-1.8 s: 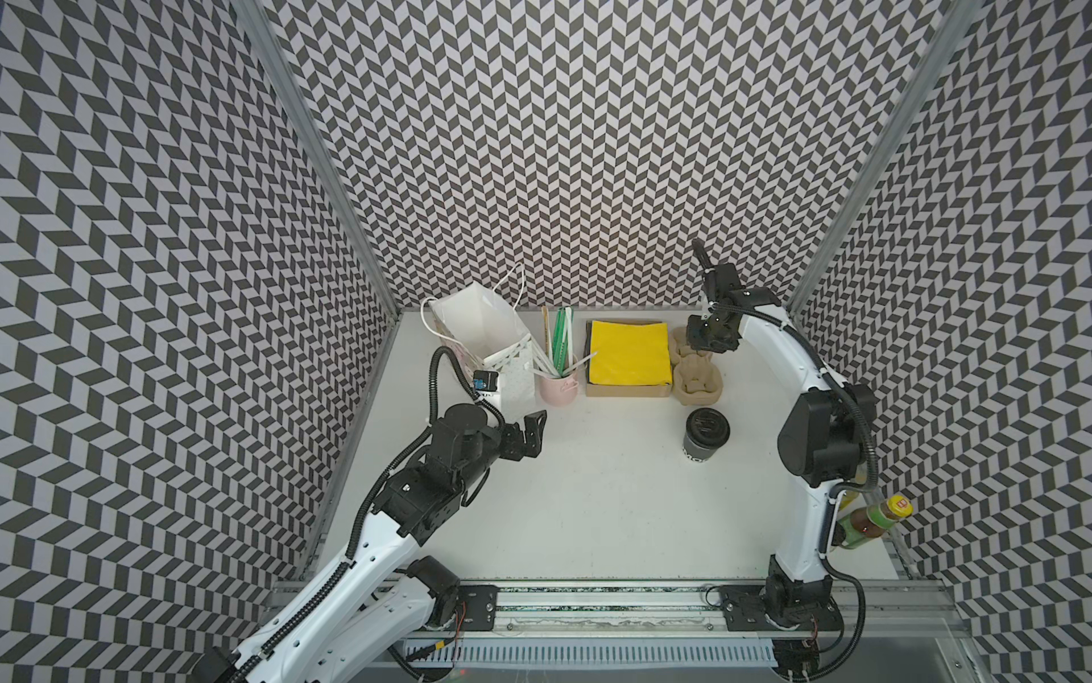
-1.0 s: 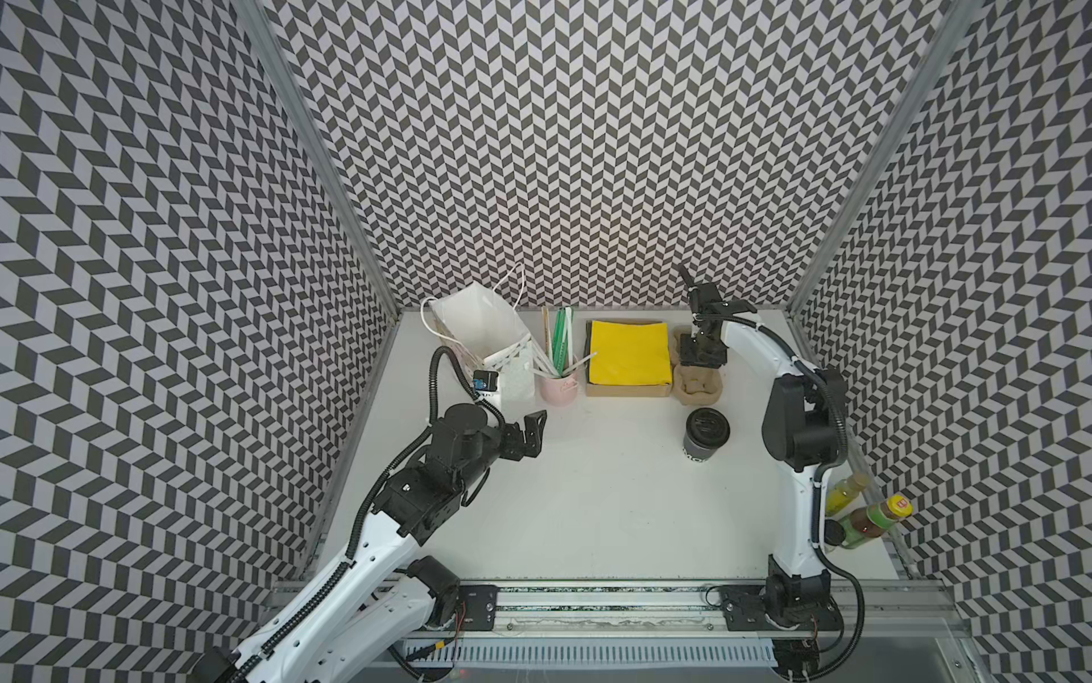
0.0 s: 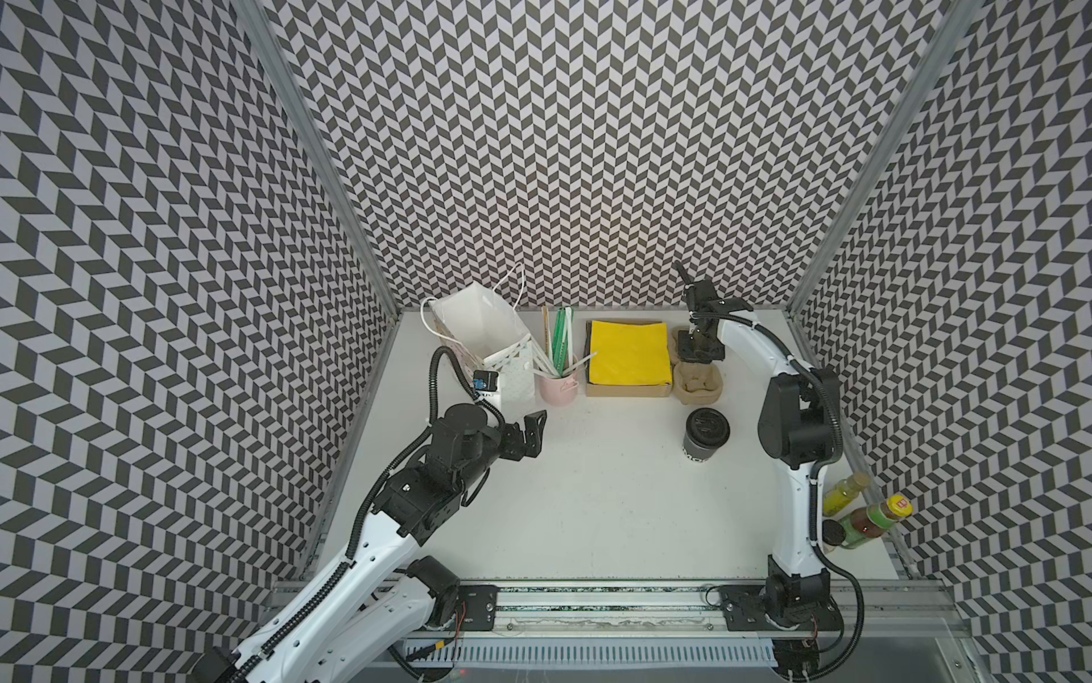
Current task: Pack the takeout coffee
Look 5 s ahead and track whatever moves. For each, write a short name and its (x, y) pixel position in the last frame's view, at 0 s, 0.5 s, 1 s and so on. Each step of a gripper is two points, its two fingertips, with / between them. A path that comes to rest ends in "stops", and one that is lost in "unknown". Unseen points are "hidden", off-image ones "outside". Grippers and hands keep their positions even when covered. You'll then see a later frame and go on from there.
brown pulp cup carrier: (694, 364) (694, 364) (694, 364) (694, 364) (694, 361) (693, 347) (692, 333) (668, 337) (636, 410) (645, 466) (653, 470)
left gripper: (527, 415)/(546, 410) (527, 415)/(546, 410) (527, 415)/(546, 410) (527, 415)/(546, 410) (527, 415)/(546, 410) (527, 415)/(545, 410) (526, 415)/(545, 410) (515, 414)/(534, 406) (493, 412)/(513, 398) stops
right gripper: (679, 357)/(694, 360) (686, 361)/(700, 366) (694, 365)/(706, 371) (699, 367)/(709, 373) (702, 363)/(708, 370) (704, 349)/(710, 357) (707, 336)/(711, 344) (689, 341)/(692, 350) (662, 411)/(665, 418) (662, 463)/(666, 475) (658, 467)/(663, 486)

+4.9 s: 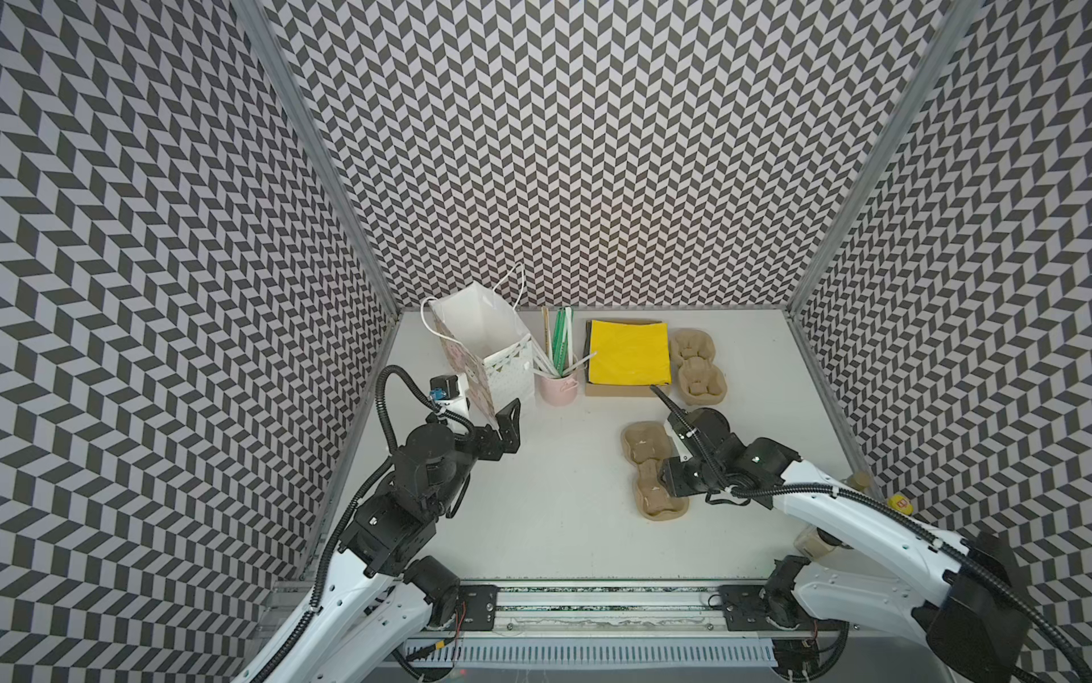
white paper bag with handles: (488, 352) (488, 352) (488, 352) (488, 352) (488, 352) (488, 352) (487, 351) (486, 350) (478, 343) (481, 364) (501, 402)
left gripper: (500, 412)/(519, 400) (499, 412)/(518, 400) (477, 386)/(496, 373) (445, 333)/(466, 334) (451, 312)/(474, 339) (461, 323)/(480, 347) (462, 334)/(477, 353) (465, 340)/(475, 355) (447, 344)/(459, 362) (442, 385)/(450, 395) (453, 418)/(458, 421)
right gripper: (660, 468)/(665, 487) (648, 461)/(653, 483) (638, 456)/(643, 480) (635, 454)/(640, 478) (633, 455)/(639, 481) (630, 458)/(638, 486) (630, 460)/(638, 488) (630, 465)/(638, 492) (630, 466)/(638, 495) (630, 460)/(638, 488) (631, 454)/(640, 483)

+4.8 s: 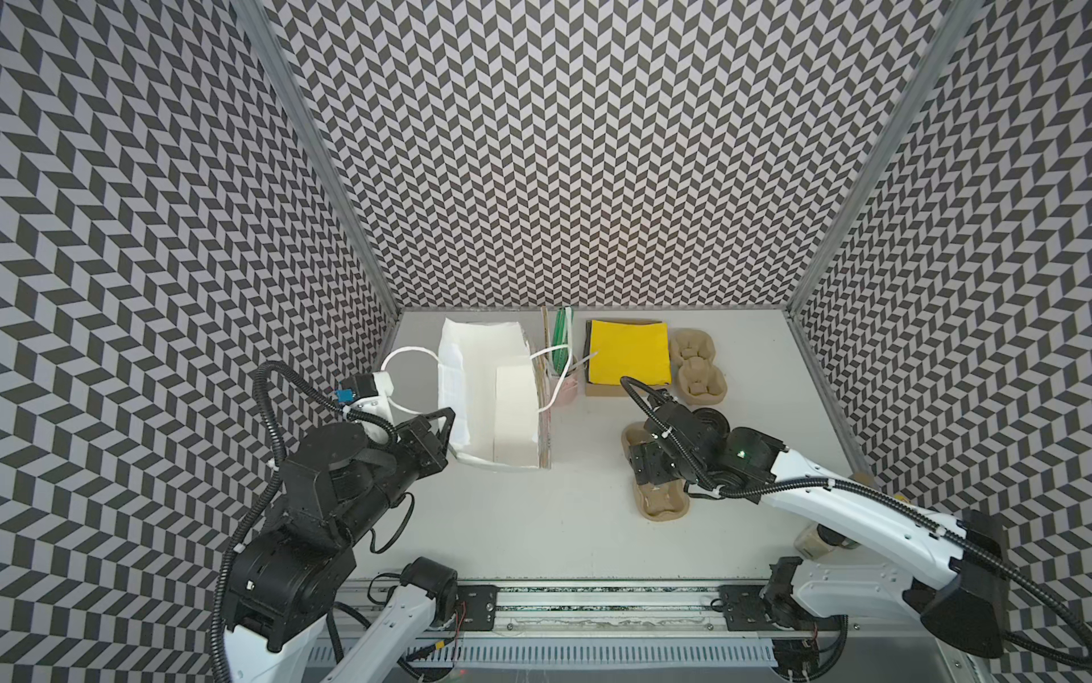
white paper bag with handles: (495, 393) (510, 416) (534, 457) (543, 460) stops
left gripper: (449, 412)/(454, 415) (461, 427)/(465, 431) (488, 451)/(494, 456) (498, 450)/(505, 455) (501, 436)/(509, 439) (496, 411)/(504, 416) (487, 400)/(496, 403) (480, 404)/(488, 408) (478, 406)/(486, 411) (476, 408)/(485, 412) (468, 411)/(477, 412)
right gripper: (630, 454)/(638, 483) (634, 455)/(642, 484) (641, 458)/(649, 485) (651, 454)/(658, 480) (656, 459)/(663, 484) (660, 469)/(667, 491) (662, 474)/(667, 492) (660, 476)/(666, 490) (662, 473)/(667, 490) (656, 457)/(662, 479) (639, 462)/(648, 484)

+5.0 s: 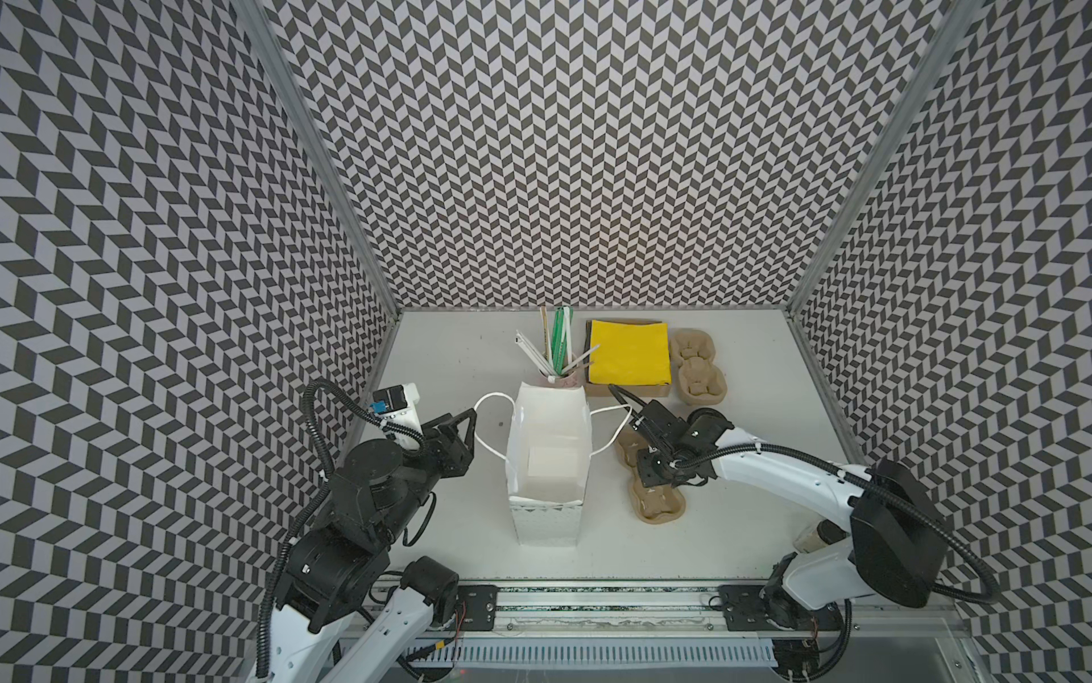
left gripper: (467, 412)/(476, 412) (444, 417)/(471, 412) (444, 417)/(471, 412) (440, 417)/(473, 412) (444, 417)/(476, 412) (445, 417)/(478, 412) (447, 415)/(479, 412) (451, 415)/(483, 412) stops
right gripper: (638, 463)/(647, 485) (628, 461)/(636, 480) (628, 461)/(636, 480) (630, 463)/(638, 480) (628, 461)/(638, 480) (633, 458)/(643, 478) (616, 449)/(634, 459) (624, 447)/(661, 473) (626, 453)/(667, 485) stops

